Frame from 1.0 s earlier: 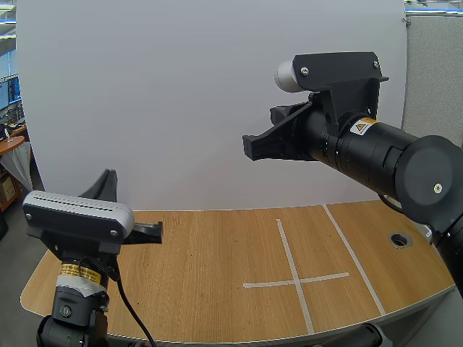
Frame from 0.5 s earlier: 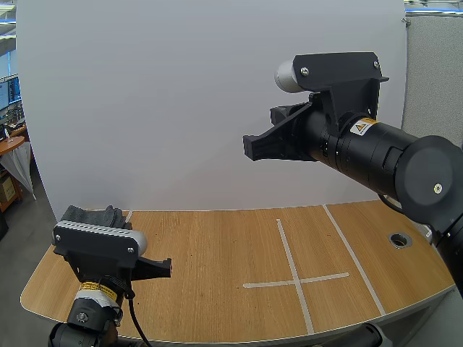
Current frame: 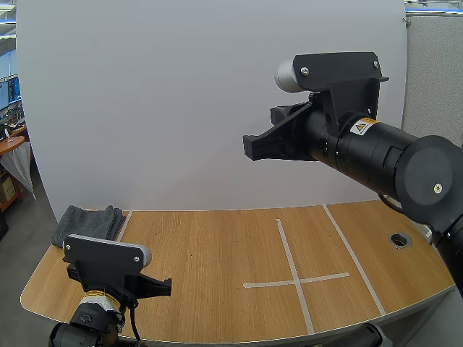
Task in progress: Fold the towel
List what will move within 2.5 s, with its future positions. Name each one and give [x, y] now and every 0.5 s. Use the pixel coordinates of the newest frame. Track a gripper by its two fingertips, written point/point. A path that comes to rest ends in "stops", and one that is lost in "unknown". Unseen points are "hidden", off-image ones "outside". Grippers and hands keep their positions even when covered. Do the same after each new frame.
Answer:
robot's right gripper: [273, 120]/[273, 120] [273, 120]/[273, 120] [299, 160]/[299, 160] [321, 226]/[321, 226] [323, 227]/[323, 227] [322, 266]/[322, 266]

